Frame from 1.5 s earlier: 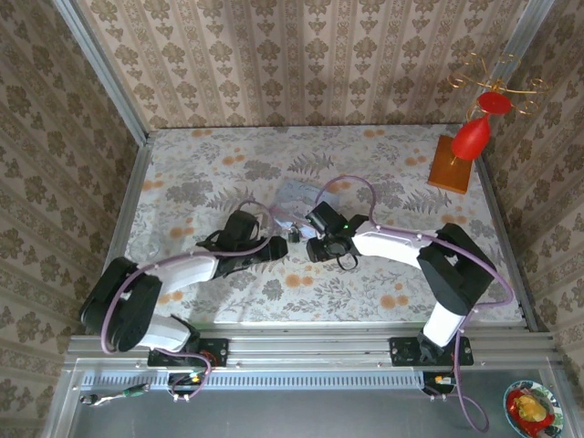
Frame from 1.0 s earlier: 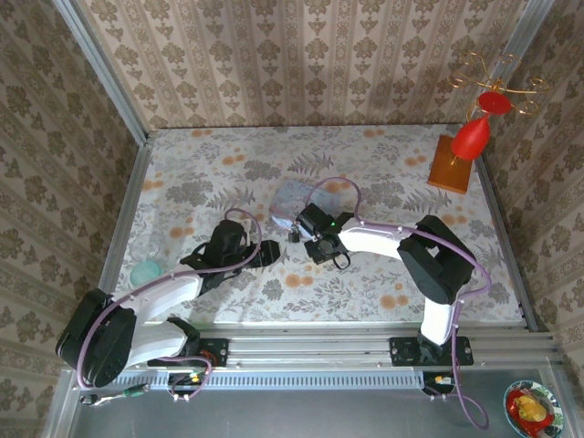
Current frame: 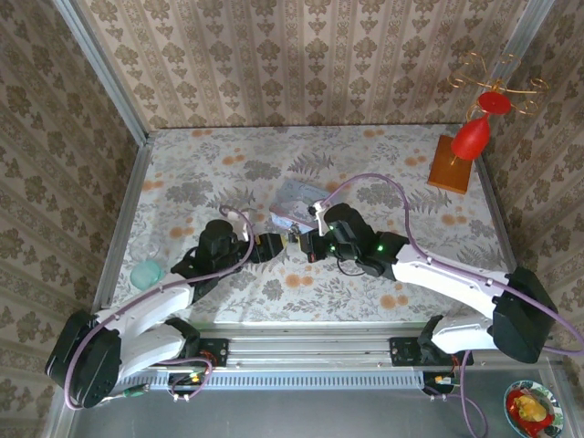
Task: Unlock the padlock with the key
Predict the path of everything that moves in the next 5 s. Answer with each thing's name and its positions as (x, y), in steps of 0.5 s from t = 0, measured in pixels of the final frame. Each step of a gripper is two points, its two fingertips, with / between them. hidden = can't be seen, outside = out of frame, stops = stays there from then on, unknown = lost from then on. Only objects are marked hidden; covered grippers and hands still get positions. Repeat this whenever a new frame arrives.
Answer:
robot's left gripper: (273, 240)/(285, 239) (282, 234)/(289, 230) (284, 238)/(289, 235) (286, 236)/(286, 236) (281, 234)/(282, 234) (278, 223)/(278, 223) (278, 219)/(278, 219) (277, 219)/(277, 218) (276, 219)/(277, 218) (265, 222)/(270, 216) (275, 229)/(281, 224)
robot's right gripper: (301, 240)/(301, 239) (291, 252)/(291, 251) (291, 250)/(292, 249) (290, 250)/(290, 250) (285, 249)/(294, 245) (286, 228)/(294, 231) (280, 224)/(284, 228) (279, 224)/(281, 226) (280, 226)/(280, 226) (283, 232)/(283, 233) (280, 235)/(280, 235)

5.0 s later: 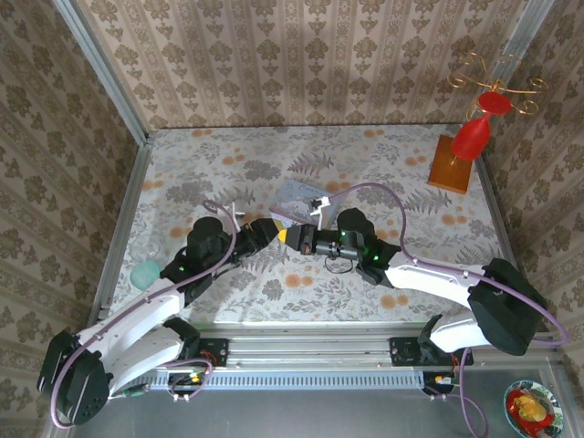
robot's left gripper: (274, 229)/(281, 224) (278, 227)/(280, 225) (277, 224)/(278, 223) (273, 221)/(274, 220) (272, 219)/(272, 219) (270, 218)/(270, 218) (255, 224)/(265, 216) (264, 240)/(282, 239) (277, 234)/(296, 237) (289, 229)/(306, 233) (299, 229)/(304, 229)
robot's right gripper: (280, 235)/(280, 235) (278, 236)/(278, 236) (278, 233)/(282, 234) (275, 230)/(278, 232) (272, 233)/(274, 235) (273, 234)/(273, 234) (292, 234)/(293, 234) (311, 250)/(312, 250) (318, 245)/(319, 244) (322, 237)/(323, 237) (324, 236)/(324, 236)

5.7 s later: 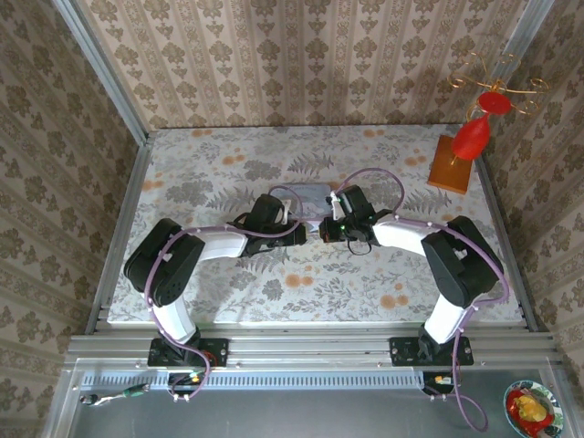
small silver key: hidden (302, 248) (306, 245) (311, 238) stops
robot's right gripper: (322, 231)/(323, 231) (322, 234)/(323, 234) (323, 249)/(324, 249) (322, 241)/(322, 241) (321, 244)/(321, 244) (318, 241)/(319, 242) stops

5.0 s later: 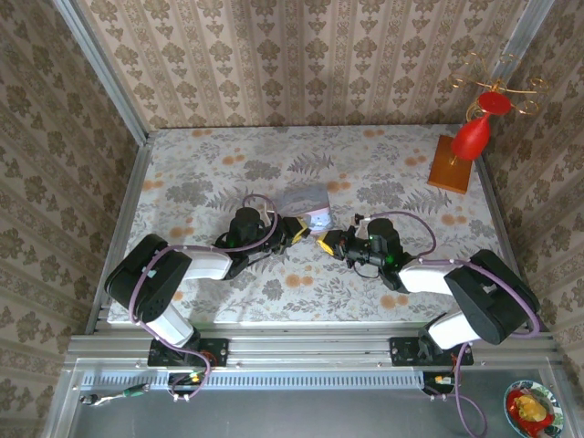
light blue tin box: (300, 212) (299, 211) (297, 210) (297, 209) (297, 210) (297, 211) (299, 213) (300, 219) (300, 225) stops
small black padlock: (304, 232) (303, 230) (302, 229) (301, 228) (302, 229) (302, 230) (303, 232) (303, 238) (301, 245) (300, 249) (301, 250)
small silver key: (313, 237) (312, 236) (311, 234) (310, 233) (310, 234) (310, 236) (311, 237) (311, 243) (308, 252) (306, 256) (307, 258)
robot's left gripper: (306, 228)/(307, 226) (305, 228)/(306, 226) (303, 226)/(304, 223) (305, 227)/(306, 225) (305, 228)/(306, 226) (303, 227)/(304, 225) (304, 227)/(305, 225) (304, 236)/(305, 234) (300, 241)/(302, 239) (299, 245)/(301, 244) (301, 248)/(304, 246)
robot's right gripper: (319, 239)/(319, 240) (318, 239)/(318, 239) (315, 237)/(315, 238) (318, 233)/(318, 234) (316, 235)/(316, 235) (313, 235)/(314, 235) (309, 237)/(309, 237) (314, 236)/(322, 243) (315, 262)/(326, 254) (313, 266)/(321, 256) (306, 264)/(314, 253)

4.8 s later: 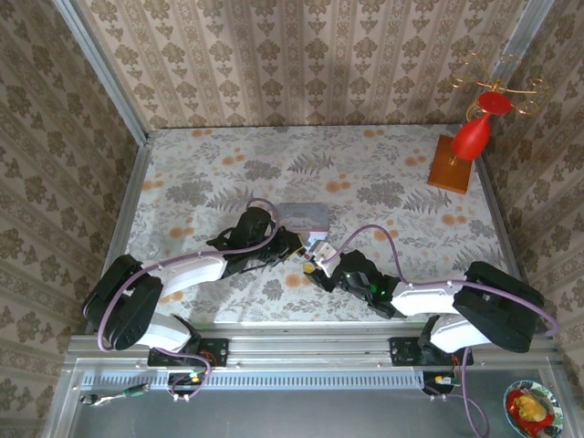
small silver key: (308, 257) (306, 259) (306, 260) (305, 261) (305, 262) hidden hidden hidden (304, 269) hidden hidden
robot's left gripper: (301, 246)/(303, 245) (302, 249)/(304, 248) (301, 250)/(303, 248) (301, 249)/(303, 248) (292, 248)/(300, 243) (271, 246)/(288, 240) (255, 225)/(278, 221) (261, 226)/(283, 225) (262, 226)/(284, 223) (262, 227)/(283, 222) (264, 235)/(285, 228)
robot's right gripper: (306, 265)/(314, 254) (306, 264)/(313, 254) (304, 259)/(308, 255) (303, 261)/(305, 259) (304, 267)/(305, 266) (302, 264)/(312, 265) (314, 259)/(325, 259) (306, 256)/(317, 256) (301, 255)/(311, 255) (302, 256)/(305, 256) (307, 255)/(310, 256)

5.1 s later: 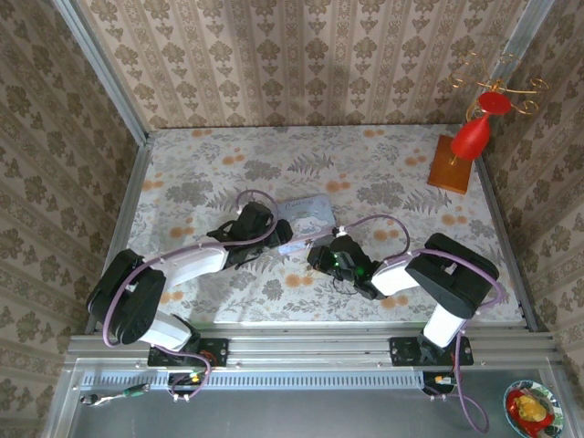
small black padlock: (313, 253) (317, 249) (320, 247) (332, 240) (348, 239) (350, 253) (352, 265) stops
robot's left gripper: (266, 239)/(286, 231) (270, 241)/(290, 233) (272, 240)/(292, 231) (272, 236)/(293, 227) (249, 222)/(276, 219) (207, 221)/(241, 220) (187, 218)/(223, 215) (177, 207)/(211, 207) (167, 214)/(200, 213) stops
robot's right gripper: (311, 253)/(313, 254) (315, 248)/(317, 250) (319, 241)/(321, 243) (329, 236)/(331, 238) (349, 236)/(353, 237) (350, 258)/(354, 258) (352, 255)/(369, 258) (384, 212)/(416, 213) (397, 213)/(431, 215) (393, 205)/(425, 206) (392, 203)/(423, 204)

